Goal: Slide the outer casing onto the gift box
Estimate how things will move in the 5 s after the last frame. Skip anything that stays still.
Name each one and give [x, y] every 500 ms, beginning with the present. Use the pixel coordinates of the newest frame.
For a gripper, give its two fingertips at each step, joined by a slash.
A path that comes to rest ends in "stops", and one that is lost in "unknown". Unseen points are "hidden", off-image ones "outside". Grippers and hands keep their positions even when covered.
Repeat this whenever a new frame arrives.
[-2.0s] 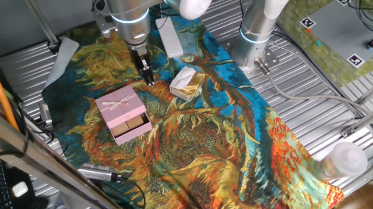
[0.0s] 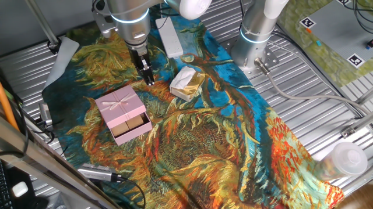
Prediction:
gripper: [149, 84]/[139, 65] [149, 85]/[138, 66] [147, 82]/[141, 72] [145, 77]/[144, 77] stops

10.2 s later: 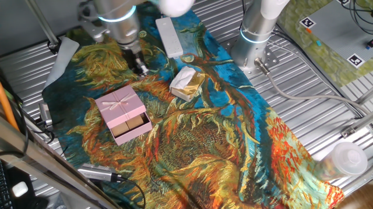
gripper: [142, 77]/[142, 77] [121, 71]/[121, 71] [104, 67]/[104, 67] [100, 72]/[100, 72] [101, 73]/[101, 73] [101, 73]/[101, 73] [101, 73]/[101, 73] [101, 73]/[101, 73] [98, 78]/[98, 78] [98, 85]/[98, 85] [103, 89]/[103, 89]

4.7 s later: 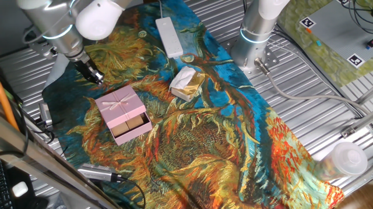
pink gift box lid with bow: [120, 106] [120, 106] [120, 106] [120, 106] [120, 106] [121, 107] [122, 110] [124, 114] [126, 118] stops
gripper: [100, 86]/[100, 86] [105, 90]/[105, 90] [107, 93]/[107, 93] [108, 92]/[108, 92] [109, 92]/[109, 92] [110, 94]/[110, 94] [112, 97]/[112, 97] [113, 100]/[113, 100] [115, 102]/[115, 102] [115, 103]/[115, 103] [115, 98]/[115, 98]

